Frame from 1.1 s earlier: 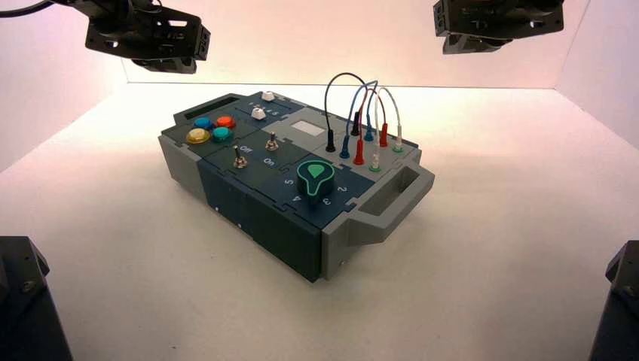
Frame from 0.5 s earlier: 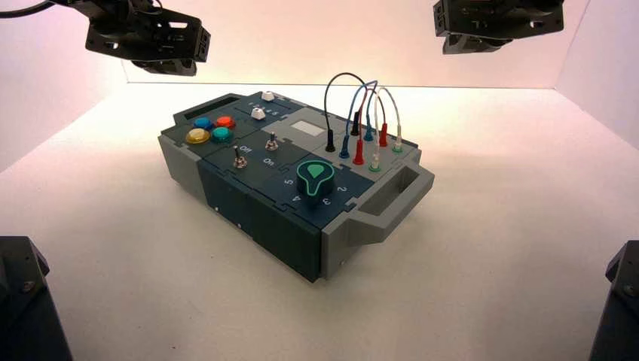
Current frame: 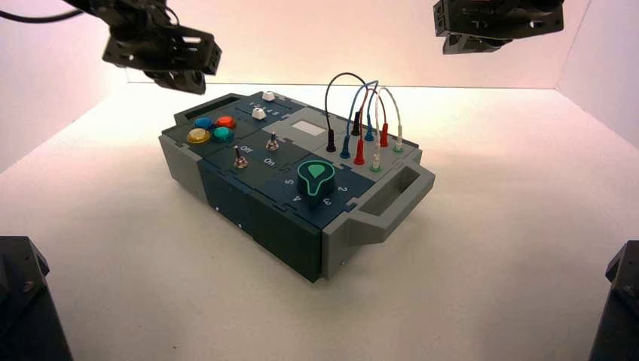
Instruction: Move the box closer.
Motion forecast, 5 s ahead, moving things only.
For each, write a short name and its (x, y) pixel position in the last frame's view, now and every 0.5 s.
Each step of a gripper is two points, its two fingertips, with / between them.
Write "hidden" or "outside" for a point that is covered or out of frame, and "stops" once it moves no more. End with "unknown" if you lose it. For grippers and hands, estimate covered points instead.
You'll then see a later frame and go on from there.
control box with buttons, wires and handles: (293, 178) (293, 178) (294, 178) (294, 178) (292, 178) (291, 179) (292, 194) (312, 205) (320, 208) stops
robot's left gripper: (204, 93)/(204, 93) (206, 107)/(207, 107) (205, 115)/(205, 115) (204, 123)/(204, 123) (194, 131)/(194, 131) (192, 136)/(193, 136) (174, 147)/(174, 147) (187, 168)/(188, 168) (176, 172)/(176, 172) (182, 155)/(183, 155) (203, 145)/(204, 145)

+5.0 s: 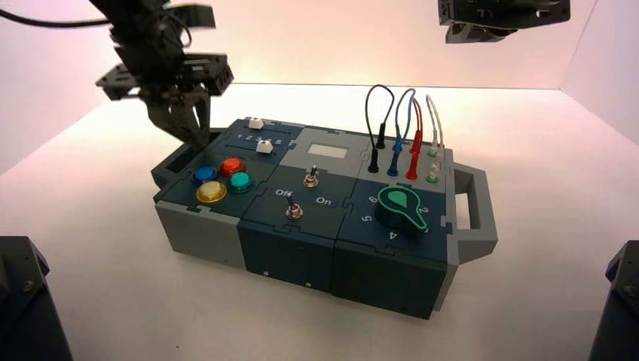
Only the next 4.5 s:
robot's left gripper: (203, 145)/(204, 145) (193, 160)/(193, 160) (178, 175)/(178, 175) (170, 183)/(171, 183) (175, 187)/(176, 187) (178, 191)/(178, 191) (199, 152)/(200, 152) (211, 110)/(211, 110) (218, 77)/(218, 77) (209, 64)/(209, 64)
robot's right gripper: (455, 35)/(455, 35) (455, 33)/(455, 33) (455, 32)/(456, 32) (456, 32)/(456, 32) (456, 32)/(456, 32) (456, 31)/(456, 31) (456, 32)/(456, 32) (456, 33)/(456, 33) (457, 32)/(457, 32) (455, 51)/(455, 51)

